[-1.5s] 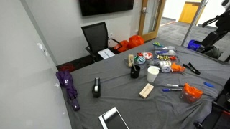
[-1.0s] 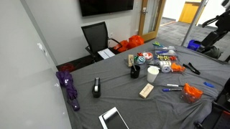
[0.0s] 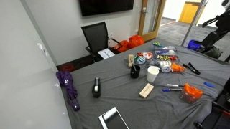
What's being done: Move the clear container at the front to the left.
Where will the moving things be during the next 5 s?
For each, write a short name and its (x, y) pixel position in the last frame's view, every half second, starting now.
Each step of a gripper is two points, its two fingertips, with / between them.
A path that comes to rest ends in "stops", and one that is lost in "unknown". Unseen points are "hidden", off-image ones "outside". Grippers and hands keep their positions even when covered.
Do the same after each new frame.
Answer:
gripper: (208, 45)/(199, 50) (208, 45)/(199, 50) (207, 49)/(199, 54) (206, 60)/(199, 67) (205, 66)/(199, 73) (204, 66)/(199, 72) (204, 67)/(198, 73) (200, 70)/(197, 76) (193, 74)/(189, 80) (192, 80)/(188, 85) (192, 80)/(188, 85)

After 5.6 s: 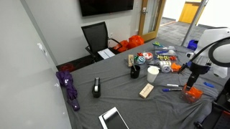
clear container with orange contents: (191, 94) (191, 94) (191, 94) (191, 94) (191, 94) (191, 95) (190, 97) (182, 98) (174, 99) (167, 102) (164, 102)
gripper: (191, 83)/(188, 89) (188, 86)/(185, 93) (185, 89)/(184, 97) (183, 93)/(183, 98) (182, 95)/(182, 96) (183, 94)/(183, 95) (182, 97)/(181, 98) (171, 93)/(170, 94) (163, 96)/(162, 96) (157, 97)/(155, 98) (158, 95)/(151, 97)

